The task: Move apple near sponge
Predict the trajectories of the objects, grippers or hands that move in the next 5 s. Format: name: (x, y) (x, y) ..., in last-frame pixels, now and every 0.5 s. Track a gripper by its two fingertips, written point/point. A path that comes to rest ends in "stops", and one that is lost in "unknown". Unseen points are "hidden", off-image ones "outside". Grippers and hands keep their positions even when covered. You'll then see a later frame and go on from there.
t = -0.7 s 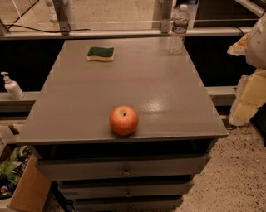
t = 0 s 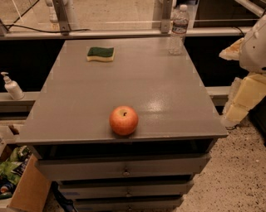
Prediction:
red apple: (124, 121) (124, 121) (124, 121) (124, 121) (124, 121) (123, 120) (121, 118) (126, 111) (138, 92) (144, 80) (136, 72)
robot gripper: (219, 55)/(224, 125) (192, 65)/(200, 130) (164, 75)/(176, 134) (143, 77)/(158, 137) (130, 82)/(146, 139) (121, 90)/(135, 138) (116, 103)/(121, 130) (121, 97)/(126, 123) (134, 78)/(136, 103) (140, 66)/(141, 90) (134, 58)/(133, 81)

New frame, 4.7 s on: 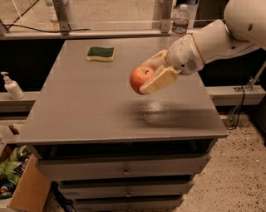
red apple: (143, 80) (133, 68) (122, 55) (114, 47) (112, 48) (113, 51) (113, 53) (117, 55) stops
robot gripper: (140, 66)/(141, 90) (131, 55)/(129, 77) (122, 43)/(117, 64) (115, 36)/(108, 55) (113, 38)/(105, 54) (114, 40)/(106, 57) (116, 43)/(107, 59) (118, 46)/(111, 62) (120, 47)/(112, 63) (120, 47)/(113, 64) (121, 45)/(112, 67)

